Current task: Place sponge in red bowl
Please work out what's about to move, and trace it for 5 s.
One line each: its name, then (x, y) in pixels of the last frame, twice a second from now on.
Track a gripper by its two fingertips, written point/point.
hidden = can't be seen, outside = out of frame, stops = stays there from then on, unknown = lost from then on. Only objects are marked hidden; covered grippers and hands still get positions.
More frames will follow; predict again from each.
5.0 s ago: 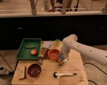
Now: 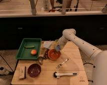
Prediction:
blue sponge: (58, 48) (58, 48) (57, 48) (57, 48) (57, 48) (57, 49) (57, 50) (56, 51) (55, 52) (55, 53) (54, 55)
robot's right gripper: (58, 48)/(58, 47) (57, 47)/(57, 47) (58, 48)/(57, 47) (58, 48)/(57, 48) (58, 48)/(57, 48) (58, 48)/(57, 48) (57, 50)/(57, 49) (58, 53)/(55, 50) (60, 55)/(52, 49) stops

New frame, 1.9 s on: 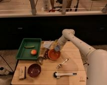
blue sponge: (57, 48) (58, 48) (57, 50) (57, 51) (56, 52) (55, 53) (54, 54) stops
robot's right gripper: (58, 48)/(57, 48) (58, 48)/(57, 48) (57, 49)/(57, 49) (57, 52)/(56, 50) (59, 55)/(53, 50) (60, 55)/(52, 49) stops

